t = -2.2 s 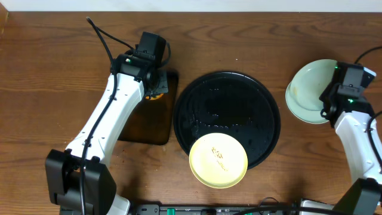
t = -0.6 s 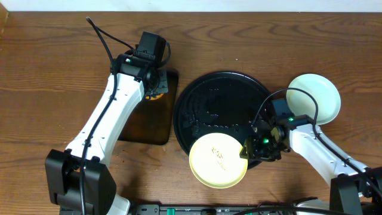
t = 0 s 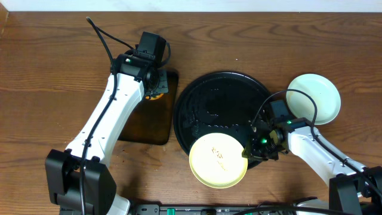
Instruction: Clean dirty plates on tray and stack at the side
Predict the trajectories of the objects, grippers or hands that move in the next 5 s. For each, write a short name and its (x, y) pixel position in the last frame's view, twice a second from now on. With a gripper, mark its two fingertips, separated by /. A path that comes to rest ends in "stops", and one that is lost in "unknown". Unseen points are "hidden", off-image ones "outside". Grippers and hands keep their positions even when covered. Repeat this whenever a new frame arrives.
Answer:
yellow plate: (218, 160) (220, 145) (222, 131) (223, 123) (223, 124) (223, 124) (223, 124) (224, 123) (226, 119) (230, 114) (241, 104)
green and orange sponge: (155, 90) (161, 91) (168, 92) (189, 99) (220, 117) (230, 125) (226, 122) (214, 111) (190, 101) (161, 96) (148, 95)
robot's left gripper: (150, 87)/(151, 87) (150, 87)/(151, 87) (156, 88)/(157, 88) (191, 96)/(192, 96) (224, 119)/(225, 119) (230, 129)/(231, 130) (220, 119)/(221, 120) (207, 108)/(208, 109) (190, 96)/(191, 96) (149, 92)/(150, 92) (142, 92)/(143, 92)
robot's right gripper: (243, 155)/(244, 155) (243, 154)/(243, 154) (246, 119)/(246, 119) (248, 123)/(248, 123) (249, 124)/(249, 124) (249, 124)/(249, 124) (249, 125)/(249, 125) (249, 126)/(249, 126) (252, 121)/(252, 121) (255, 109)/(255, 109) (267, 100)/(267, 100)

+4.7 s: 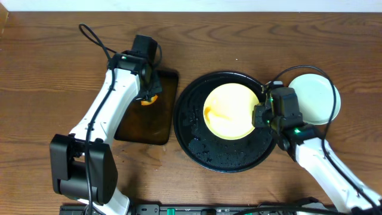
yellow plate: (232, 111) (248, 99) (256, 91) (255, 87) (255, 83) (256, 79) (273, 77) (304, 80) (315, 89) (314, 98) (313, 100)
green and orange sponge: (149, 95) (147, 94) (148, 99) (144, 107) stops
robot's left gripper: (143, 92)/(144, 92) (142, 92)/(143, 92) (148, 97)/(149, 97) (141, 106)/(143, 107) (130, 107)/(147, 109) (124, 94)/(142, 96) (124, 95)/(143, 97) (123, 95)/(143, 97) (122, 95)/(145, 97) (120, 106)/(143, 103) (108, 116)/(132, 111)
robot's right gripper: (259, 105)/(259, 105) (278, 92)/(278, 92) (276, 82)/(276, 82) (277, 77)/(277, 77) (278, 76)/(278, 76) (284, 72)/(284, 72) (288, 72)/(288, 72) (341, 89)/(341, 89) (336, 93)/(345, 99) (286, 100)/(312, 109) (285, 110)/(313, 118)

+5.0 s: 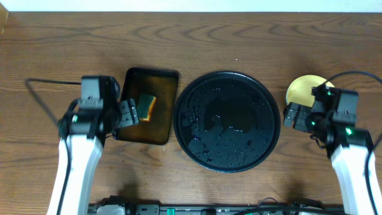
robot's left gripper: (108, 116)/(132, 111) (108, 125)/(134, 123) (109, 125)/(135, 123) (110, 125)/(135, 123) (110, 125)/(135, 123) (110, 125)/(135, 123) (110, 125)/(135, 123) (110, 125)/(135, 123) (110, 125)/(135, 123) (109, 130)/(135, 129) (112, 125)/(137, 125)
robot's right gripper: (286, 110)/(315, 118) (292, 121)/(324, 127) (291, 123)/(323, 129) (291, 125)/(323, 131) (281, 134)/(313, 134) (283, 119)/(317, 117) (278, 123)/(311, 121) stops

